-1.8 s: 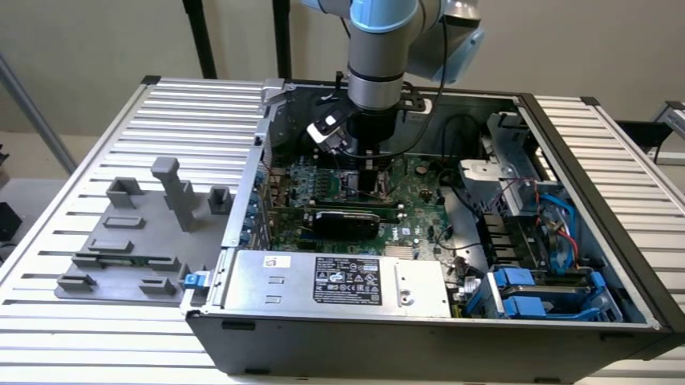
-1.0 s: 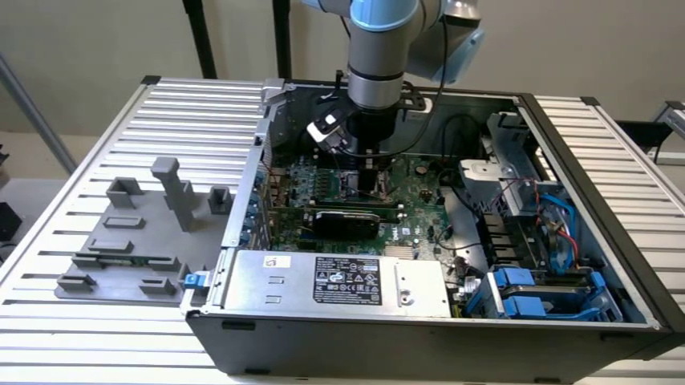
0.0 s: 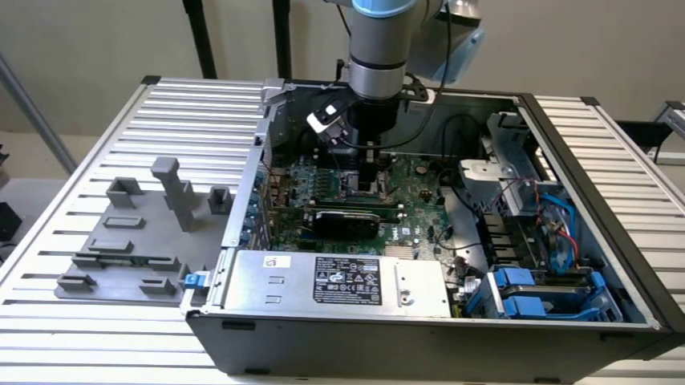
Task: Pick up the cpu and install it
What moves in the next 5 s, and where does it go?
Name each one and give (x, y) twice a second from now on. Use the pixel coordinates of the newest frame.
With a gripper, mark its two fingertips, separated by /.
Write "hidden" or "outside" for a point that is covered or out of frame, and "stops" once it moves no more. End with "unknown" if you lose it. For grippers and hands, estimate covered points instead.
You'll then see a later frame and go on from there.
gripper: (364, 190)/(363, 173) (364, 187)/(364, 177) (364, 182)/(364, 181) (364, 182)/(364, 182) (364, 182)/(364, 182) (364, 182)/(364, 182) (366, 181)/(366, 181) (374, 177)/(374, 177) (385, 170)/(385, 170) (398, 164)/(398, 164) (413, 162)/(413, 161)

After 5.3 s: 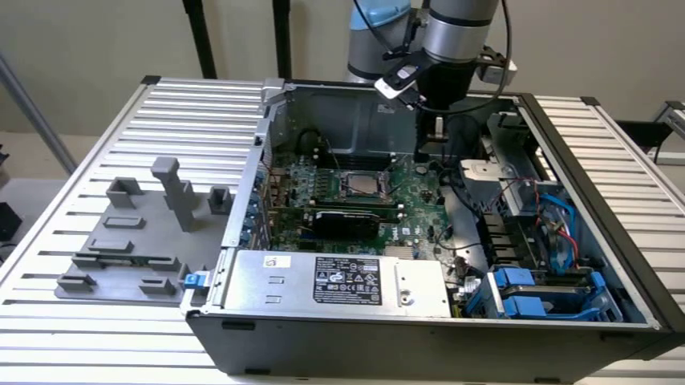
thin metal socket lever: (393, 190) (392, 190) (391, 189) (390, 189) (389, 188) (386, 188) (381, 187) (377, 186) (373, 185) (368, 187) (365, 190)
gripper: (419, 162)/(419, 161) (420, 165)/(420, 165) (419, 169)/(419, 169) (415, 170)/(414, 170) (404, 169)/(404, 169) (393, 168)/(393, 168) (382, 168)/(382, 168) (369, 168)/(369, 168) (357, 169)/(357, 169) (351, 173)/(351, 172) (348, 177)/(348, 176)

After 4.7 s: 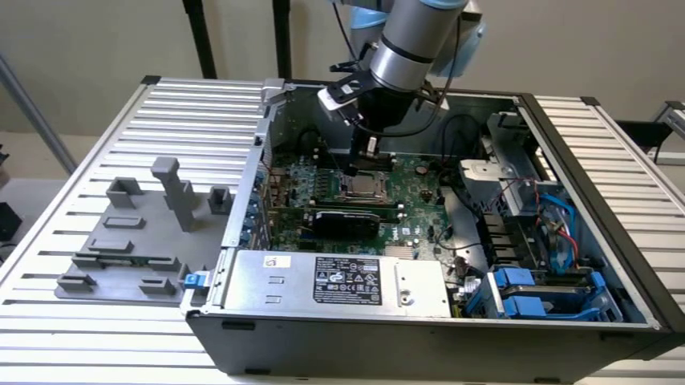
gripper: (350, 174)/(350, 174) (347, 178)/(347, 178) (345, 182)/(345, 181) stops

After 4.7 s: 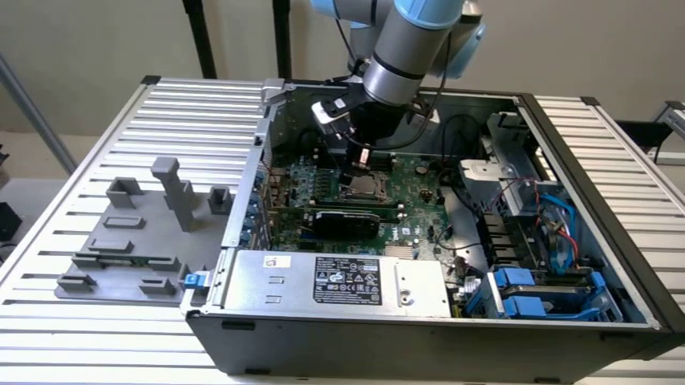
gripper: (344, 183)/(344, 183) (340, 182)/(340, 181) (335, 176)/(335, 176) (329, 172)/(329, 172) (322, 169)/(322, 169) (317, 168)/(317, 168) (313, 164)/(313, 164) (313, 158)/(313, 158) (314, 153)/(314, 153) (315, 150)/(315, 149) (317, 148)/(317, 148)

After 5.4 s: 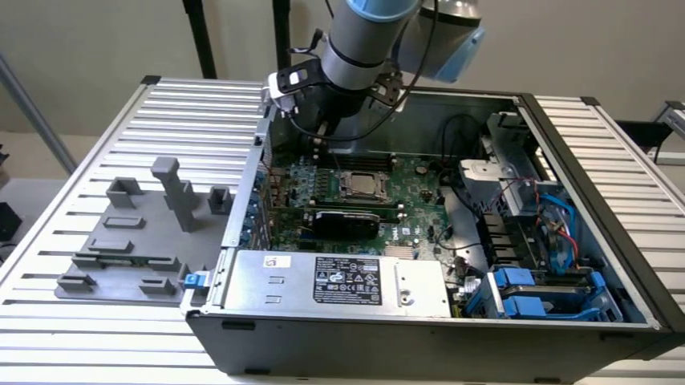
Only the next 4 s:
thin metal socket lever: (333, 156) (336, 155) (338, 154) (341, 154) (346, 155) (349, 156) (351, 157) stops
gripper: (318, 148)/(318, 147) (320, 147)/(320, 147) (324, 148)/(324, 148) (330, 149)/(330, 148) (336, 149)/(336, 149) (343, 150)/(343, 149) (344, 151)/(344, 151) (343, 155)/(343, 155) (343, 158)/(343, 158)

